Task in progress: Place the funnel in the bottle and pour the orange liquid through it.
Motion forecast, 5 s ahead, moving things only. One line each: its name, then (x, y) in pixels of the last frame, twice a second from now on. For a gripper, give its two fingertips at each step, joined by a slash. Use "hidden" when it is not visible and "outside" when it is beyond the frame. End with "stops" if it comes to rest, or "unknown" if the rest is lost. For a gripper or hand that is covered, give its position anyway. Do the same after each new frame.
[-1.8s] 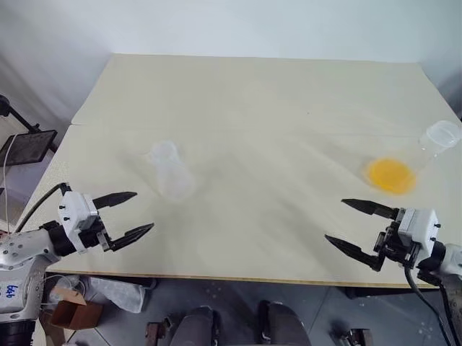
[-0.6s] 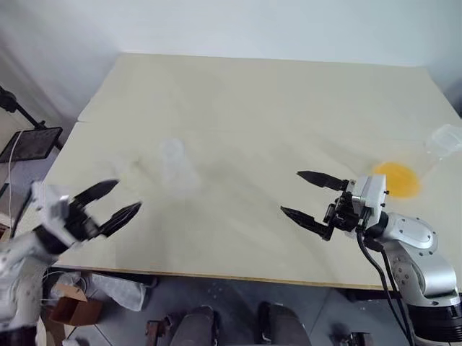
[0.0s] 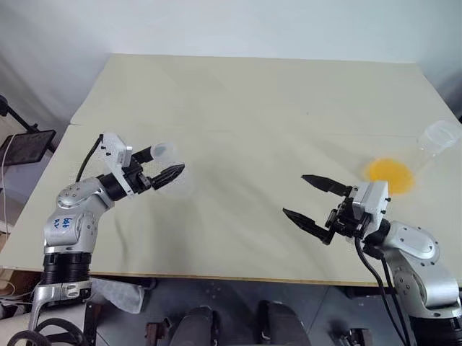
small frosted plastic bottle: (172, 173) (201, 163) (275, 167) (273, 167) stops
large clear conical flask: (410, 160) (421, 165) (415, 162) (413, 161) (411, 160) (411, 161) (414, 162) stops
left gripper: (169, 146)/(185, 165) (201, 141)/(212, 154) (286, 145)/(292, 164) (223, 146)/(236, 167) (160, 148)/(179, 171) (95, 170)/(124, 187) (68, 191)/(101, 201) (86, 172)/(118, 179) (105, 159)/(134, 165) (118, 159)/(145, 163) (131, 161)/(136, 162)
right gripper: (301, 176)/(282, 209) (320, 185)/(297, 215) (371, 209)/(334, 231) (344, 191)/(312, 218) (317, 174)/(291, 205) (297, 169)/(276, 203) (297, 173)/(279, 207) (301, 175)/(283, 208) (307, 176)/(286, 208) stops

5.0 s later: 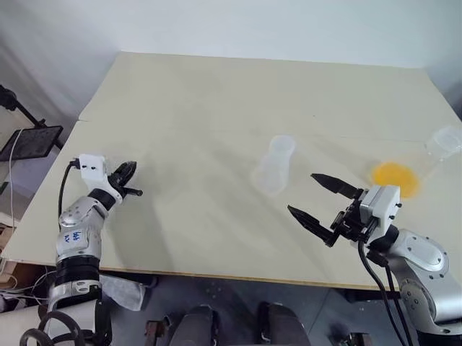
clear funnel: (121, 163) (153, 136) (223, 126) (282, 124) (280, 126) (279, 133) (281, 136) (283, 137) (281, 137) stops
left gripper: (131, 161)/(136, 162) (152, 138)/(157, 142) (217, 128)/(220, 132) (275, 125)/(277, 130) (274, 126)/(276, 130) (269, 133)/(270, 138) (268, 123)/(265, 152) (212, 141)/(218, 172) (181, 147)/(193, 176) (186, 145)/(199, 175) (189, 148)/(202, 178)
right gripper: (310, 174)/(287, 205) (332, 185)/(305, 213) (343, 190)/(312, 216) (351, 192)/(315, 217) (354, 194)/(318, 218) (354, 193)/(318, 217) (369, 193)/(328, 214) (427, 224)/(395, 231) (461, 198)/(435, 197) (461, 151)/(423, 148) (460, 133)/(421, 130)

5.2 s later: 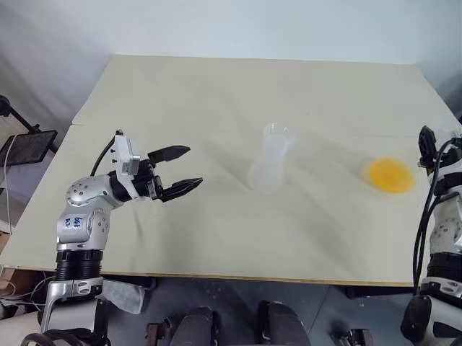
large clear conical flask: (410, 160) (404, 143) (357, 125) (346, 111) (340, 102) (343, 94) (347, 86) stops
right gripper: (458, 128)/(424, 125) (446, 108)/(409, 108) (363, 89)/(330, 110) (317, 88)/(297, 120) (299, 88)/(287, 125) (295, 87)/(288, 125) (297, 86)/(293, 125) (296, 91)/(294, 129) (295, 95)/(295, 131) stops

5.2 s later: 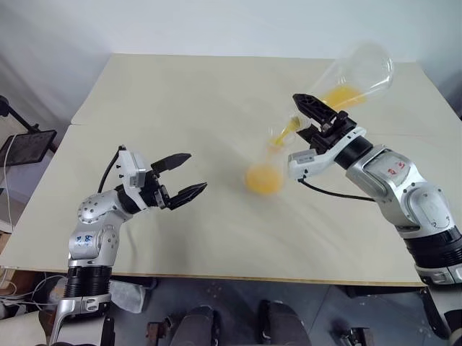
large clear conical flask: (347, 84) (348, 82) (348, 79) (347, 79) (345, 79) (345, 76) (345, 76) (354, 85) (380, 108) (406, 153) (400, 157)
left gripper: (191, 154)/(207, 183) (191, 154)/(207, 183) (190, 154)/(206, 183) (190, 154)/(206, 183) (190, 154)/(206, 183) (189, 153)/(206, 181) (189, 152)/(206, 181) (187, 152)/(205, 181) (183, 153)/(201, 182) (178, 155)/(195, 182) (173, 157)/(191, 183)
right gripper: (292, 95)/(295, 132) (293, 95)/(296, 131) (292, 93)/(295, 129) (292, 94)/(295, 130) (291, 95)/(294, 131) (291, 92)/(295, 129) (290, 92)/(294, 129) (319, 83)/(310, 116) (392, 57)/(352, 83) (452, 118)/(417, 118) (460, 118)/(421, 115)

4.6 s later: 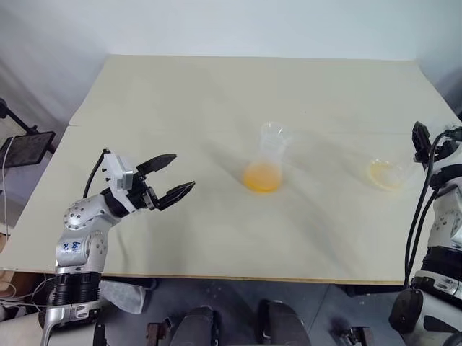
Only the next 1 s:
left gripper: (177, 155)/(195, 182) (172, 157)/(191, 184) (157, 164)/(176, 191)
right gripper: (453, 123)/(417, 121) (461, 117)/(422, 114) (418, 174)/(391, 198)

